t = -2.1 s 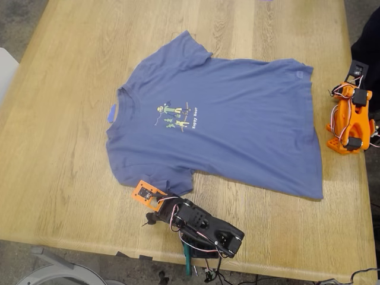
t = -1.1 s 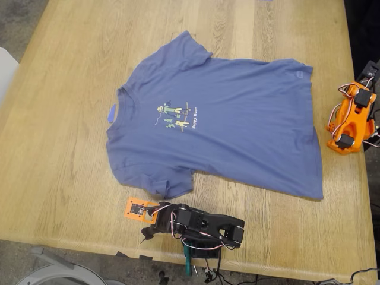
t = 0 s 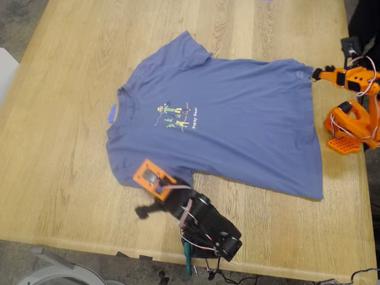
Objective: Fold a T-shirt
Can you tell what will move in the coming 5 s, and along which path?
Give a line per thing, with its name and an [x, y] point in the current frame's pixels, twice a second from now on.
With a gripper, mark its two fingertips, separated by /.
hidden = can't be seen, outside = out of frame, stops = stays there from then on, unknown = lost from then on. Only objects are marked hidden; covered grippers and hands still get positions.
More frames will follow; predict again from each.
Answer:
left gripper: [140, 213]/[153, 190] [117, 180]/[130, 161] [106, 163]/[119, 146] [106, 152]/[119, 137] [113, 149]/[123, 138] [115, 142]/[121, 137] [117, 141]/[121, 137] [120, 138]/[123, 135] [127, 134]/[130, 131] [134, 130]/[138, 127] [148, 125]/[151, 123]
right gripper: [313, 76]/[315, 72] [279, 94]/[281, 84] [254, 114]/[257, 101] [244, 123]/[246, 109] [240, 129]/[242, 116] [237, 135]/[239, 123] [235, 139]/[237, 127] [231, 141]/[233, 130] [222, 139]/[224, 131] [213, 137]/[215, 131] [208, 132]/[209, 128]

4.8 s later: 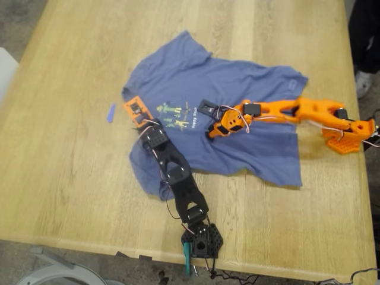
blue T-shirt: [211, 118] [218, 115] [224, 112] [234, 108] [238, 107] stops
left gripper: [138, 128]/[142, 125] [162, 122]/[166, 119] [185, 116]/[189, 114] [231, 113]/[235, 113] [265, 123]/[269, 125] [272, 134]/[280, 139] [269, 139]/[285, 148] [264, 143]/[285, 152] [258, 143]/[280, 151] [256, 139]/[274, 145] [257, 130]/[268, 136]
right gripper: [208, 136]/[209, 132] [209, 126]/[210, 122] [210, 117]/[210, 113] [218, 103]/[218, 99] [224, 94]/[224, 91] [226, 93]/[225, 89] [227, 92]/[226, 88] [228, 91]/[227, 87] [229, 90]/[228, 86] stops

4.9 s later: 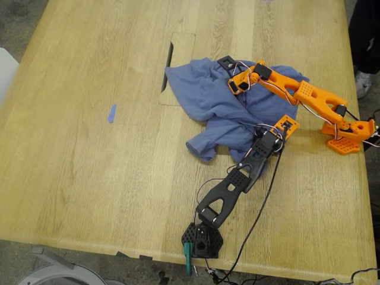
blue T-shirt: [236, 106] [236, 105] [235, 102] [231, 95] [225, 90] [228, 85] [232, 76] [246, 67] [262, 63] [274, 66] [291, 71]
left gripper: [258, 131]/[270, 138] [252, 127]/[261, 130] [243, 113]/[249, 114] [234, 93]/[238, 94] [227, 79]/[232, 80] [225, 70]/[229, 71] [227, 66]/[232, 67] [234, 67]/[240, 66] [238, 71]/[245, 69] [245, 78]/[252, 76] [265, 88]/[271, 87]
right gripper: [230, 89]/[229, 85] [230, 87]/[230, 83] [228, 80]/[227, 76] [227, 70]/[227, 66] [232, 56]/[232, 52] [239, 40]/[240, 35] [249, 21]/[252, 16] [268, 7]/[271, 4] [283, 2]/[286, 0] outside [328, 4]/[331, 2]

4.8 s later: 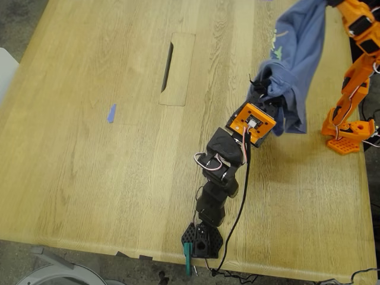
blue T-shirt: [287, 68] [297, 75] [306, 82] [284, 88] [268, 100] [244, 102] [234, 106] [226, 108] [222, 109] [219, 110] [224, 110]
left gripper: [259, 83]/[266, 81] [273, 96]/[279, 96] [287, 109]/[293, 111] [268, 106]/[273, 109] [242, 112]/[246, 114] [217, 118]/[221, 119] [195, 120]/[200, 120] [177, 121]/[182, 120] [165, 122]/[169, 120] [158, 124]/[163, 121] [170, 126]/[175, 124]
right gripper: [325, 1]/[328, 0] [332, 8]/[335, 4] [338, 14]/[341, 9] [311, 28]/[313, 23] [289, 38]/[290, 33] [243, 37]/[245, 33] [219, 44]/[220, 39] [204, 51]/[206, 47] [200, 54]/[201, 50] [198, 56]/[200, 51] [205, 53]/[207, 49]

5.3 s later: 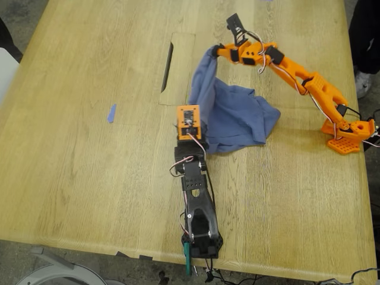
blue T-shirt: [229, 110] [232, 112] [236, 115] [239, 119] [244, 125] [246, 131] [247, 135] stops
left gripper: [182, 127]/[186, 126] [197, 131]/[201, 131] [212, 132]/[217, 133] [232, 137]/[237, 138] [251, 147]/[255, 149] [250, 158]/[256, 161] [231, 163]/[246, 166] [210, 168]/[237, 171] [209, 157]/[234, 157] [231, 132]/[237, 134] [218, 145]/[223, 145]
right gripper: [212, 53]/[213, 49] [236, 61]/[235, 56] [254, 67]/[253, 63] [274, 83]/[272, 79] [288, 97]/[286, 93] [289, 107]/[287, 103] [287, 111]/[285, 105] [285, 106]/[284, 100] [279, 97]/[279, 91] [263, 101]/[263, 97] [260, 108]/[259, 104]

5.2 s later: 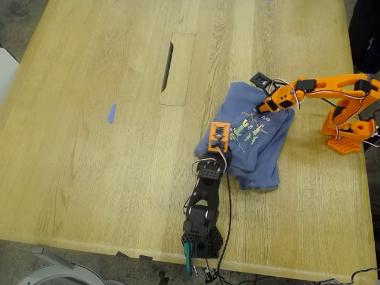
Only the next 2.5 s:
left gripper: [213, 150]/[217, 150] [204, 144]/[209, 144] [201, 148]/[206, 148] [200, 155]/[204, 155] [181, 173]/[185, 171] [151, 198]/[153, 195]
right gripper: [258, 110]/[257, 107] [266, 98]/[265, 94] [270, 99]/[269, 95] [273, 103]/[272, 99] [296, 98]/[296, 94] [333, 86]/[334, 83]

